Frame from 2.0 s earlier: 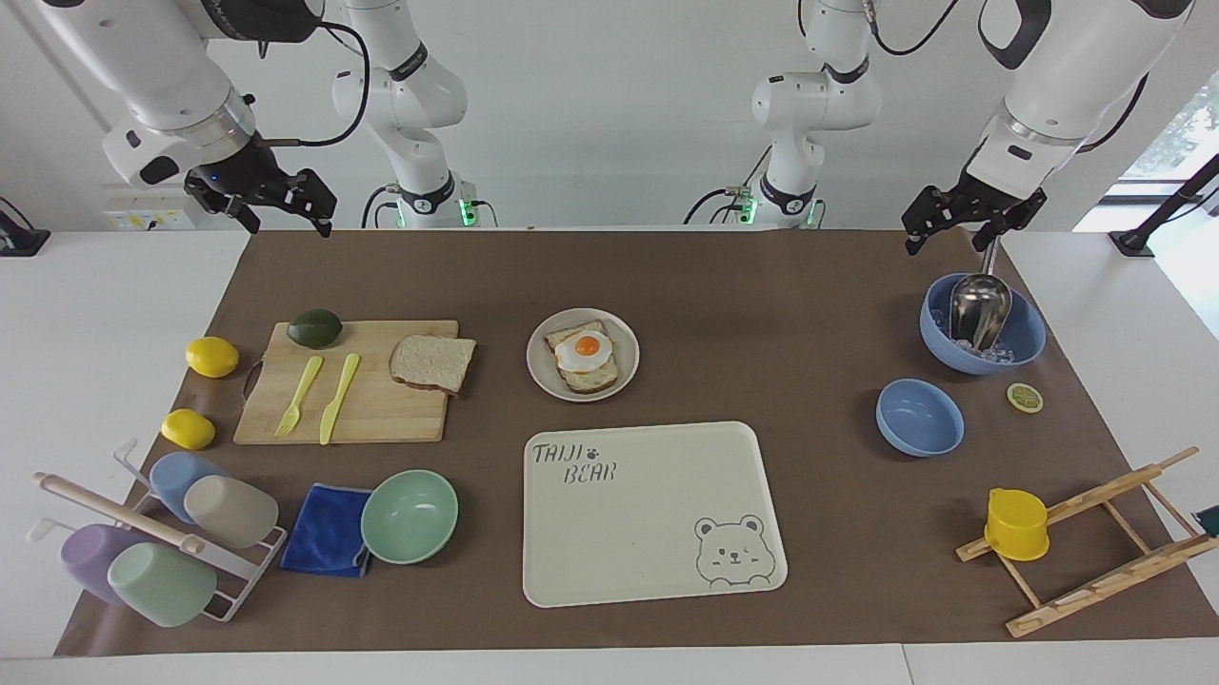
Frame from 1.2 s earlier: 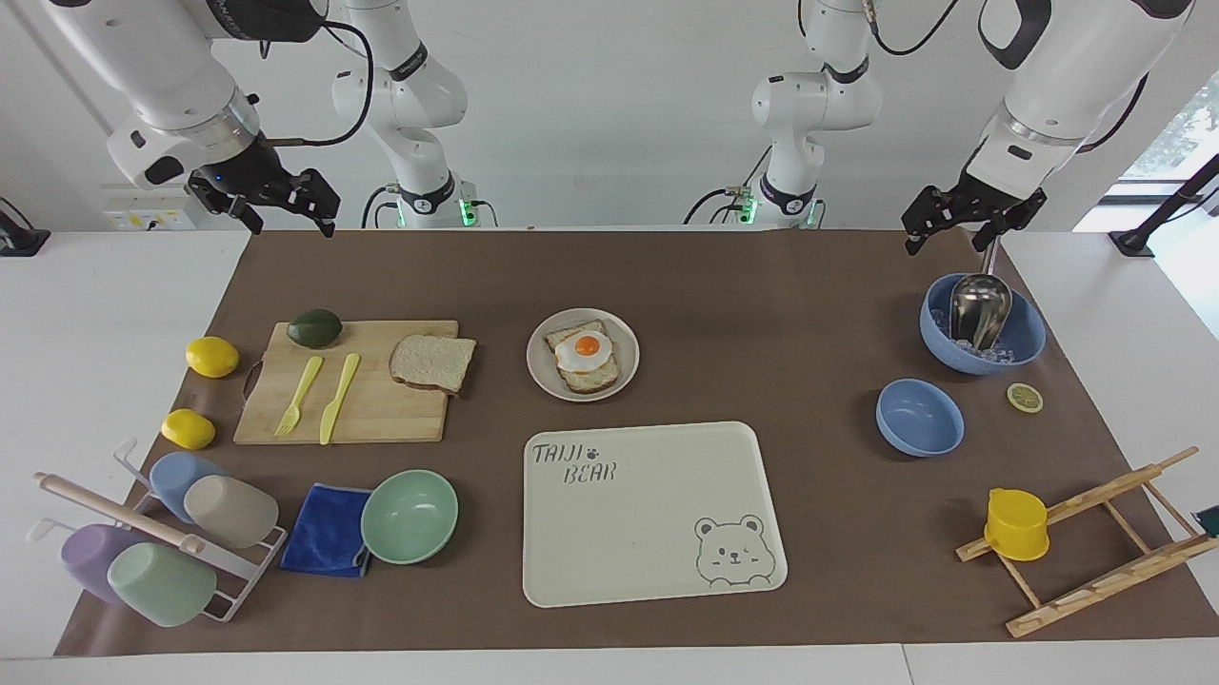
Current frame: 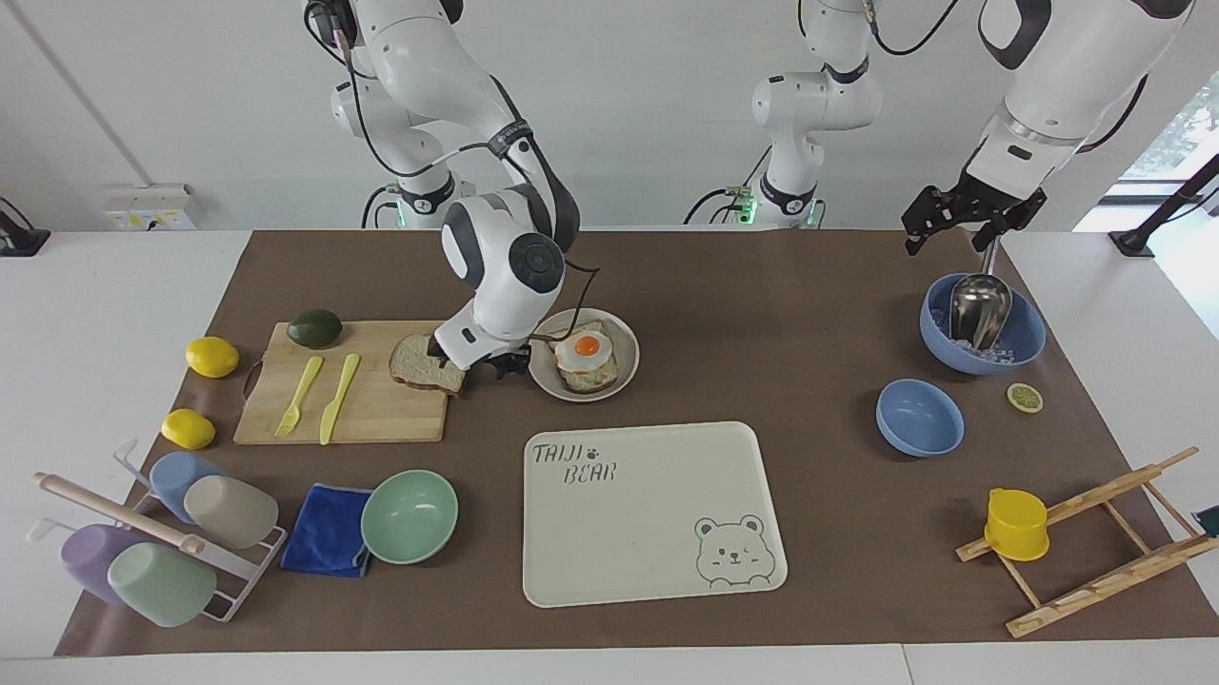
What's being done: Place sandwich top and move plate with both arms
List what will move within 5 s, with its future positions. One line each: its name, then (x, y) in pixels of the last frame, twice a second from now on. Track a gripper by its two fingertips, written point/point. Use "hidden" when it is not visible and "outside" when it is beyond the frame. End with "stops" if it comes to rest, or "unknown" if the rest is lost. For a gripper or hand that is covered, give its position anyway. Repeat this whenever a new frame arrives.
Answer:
plain bread slice: (432, 362) (432, 362) (432, 362) (432, 362) (431, 362) (427, 362) (455, 348) (506, 334) (560, 347) (571, 347) (577, 343)
robot's right gripper: (444, 364)/(496, 374) (437, 363)/(484, 373) (439, 363)/(480, 371) (439, 359)/(476, 366) (439, 357)/(472, 363) (455, 357)/(462, 358) (477, 338)/(482, 338) (548, 312)/(553, 313) (585, 326)/(590, 326) (593, 326)/(598, 327) (601, 325)/(605, 326)

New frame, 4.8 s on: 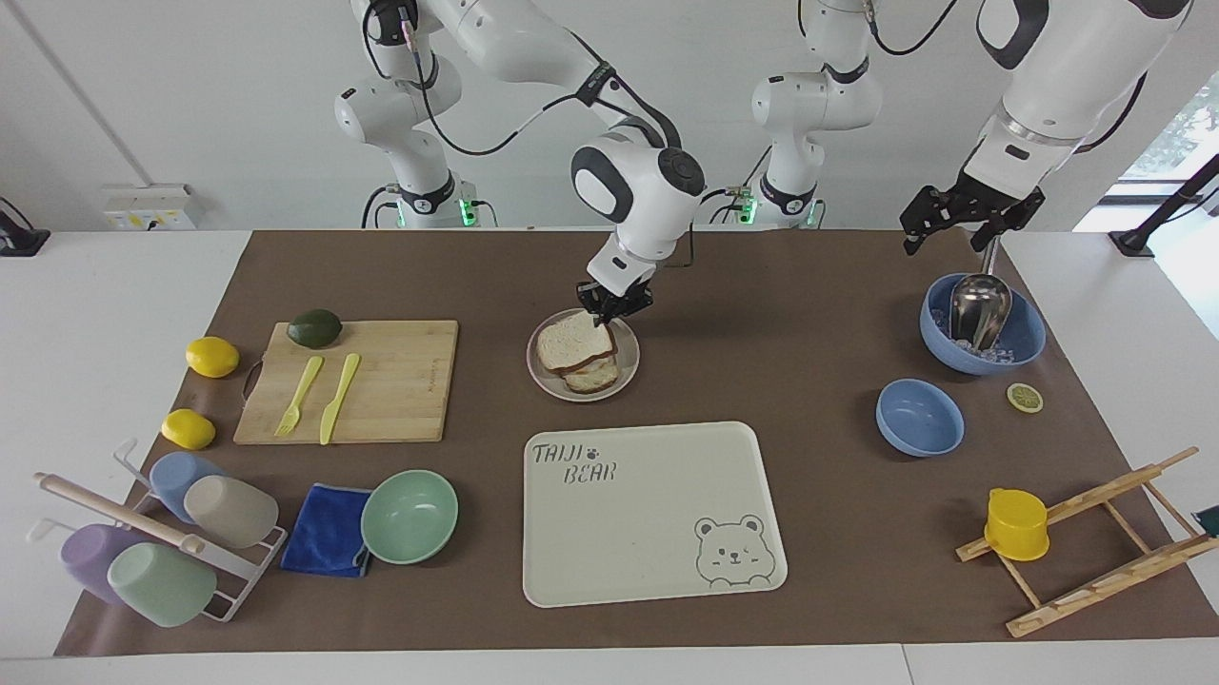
robot's left gripper: (914, 250)/(976, 246) (915, 250)/(977, 246) (916, 250)/(978, 246) (892, 264)/(948, 260) (766, 304)/(815, 307) (657, 335)/(702, 340) (631, 343)/(675, 347) (625, 344)/(663, 345) (626, 346)/(649, 347) (634, 347)/(636, 347) (636, 349)/(638, 349)
robot's right gripper: (599, 323)/(603, 323) (605, 331)/(613, 331) (597, 334)/(637, 335) (443, 280)/(504, 290) (308, 228)/(373, 236) (298, 248)/(364, 254) (287, 244)/(353, 249) (281, 244)/(347, 249) (264, 245)/(330, 250) stops

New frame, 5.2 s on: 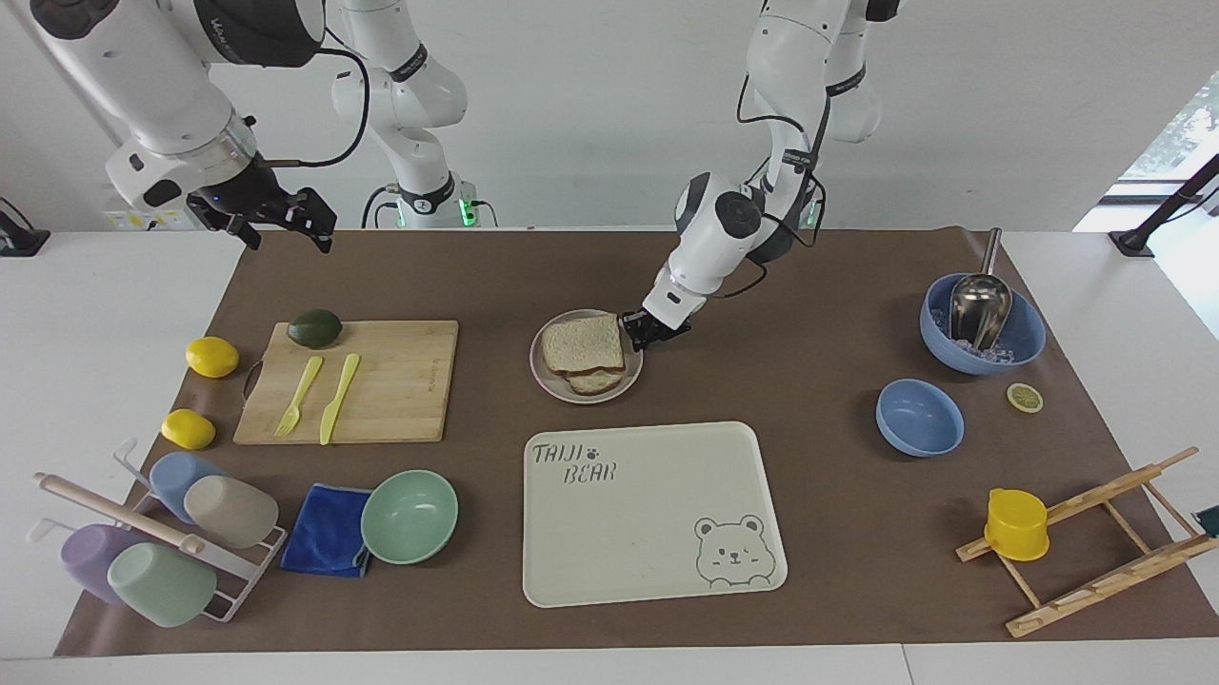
plain bread slice: (583, 344) (641, 401) (636, 452) (643, 482) (646, 495) stops
round white plate: (587, 356) (642, 413) (636, 462) (645, 492) (648, 504) stops
bread slice with egg topping: (587, 358) (645, 416) (640, 466) (647, 494) (649, 507) stops
robot's left gripper: (644, 353)/(645, 353) (703, 393)/(704, 392) (697, 460)/(698, 459) (702, 477)/(703, 476) (701, 477)/(707, 475) (724, 475)/(763, 463) (807, 423)/(853, 408) (842, 392)/(891, 375) (910, 299)/(965, 289) (909, 224)/(968, 222) (916, 256)/(976, 254)
robot's right gripper: (258, 245)/(324, 247) (256, 245)/(323, 247) (258, 246)/(325, 247) (258, 246)/(325, 247) (256, 246)/(323, 247) (255, 245)/(322, 247) (232, 239)/(297, 244) (232, 231)/(297, 235) stops

